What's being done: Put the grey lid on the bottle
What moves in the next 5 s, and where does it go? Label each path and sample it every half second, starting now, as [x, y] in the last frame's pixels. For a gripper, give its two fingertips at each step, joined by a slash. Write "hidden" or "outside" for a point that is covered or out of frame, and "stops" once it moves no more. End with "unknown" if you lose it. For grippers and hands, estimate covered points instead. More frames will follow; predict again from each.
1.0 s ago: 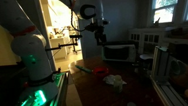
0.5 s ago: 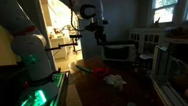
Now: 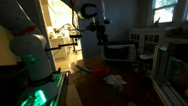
grey lid: [131, 105] [131, 105] [131, 105] [131, 105] [131, 105] [131, 105] [131, 105] hidden hidden hidden [132, 94]
gripper: [105, 47]/[100, 44] [113, 55]/[110, 51] [118, 68]/[120, 60] [124, 85]/[129, 74] [125, 90]/[130, 79] [123, 95]/[129, 84] [125, 105]/[131, 93] outside/[134, 99] outside/[135, 102] outside/[136, 103] [135, 99]/[137, 93]

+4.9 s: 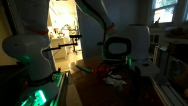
grey lid: [133, 97] [127, 77] [118, 69] [118, 72] [117, 75] [117, 77] [118, 77] stops
gripper: [135, 101]/[137, 95] [128, 80]/[129, 75] [119, 72]/[120, 68] [116, 74]/[116, 69] [117, 76]/[118, 72] [117, 78]/[118, 74] [119, 79]/[120, 74] [120, 80]/[120, 75] [120, 79]/[120, 70] [115, 70]/[115, 62] [113, 62]/[112, 55]

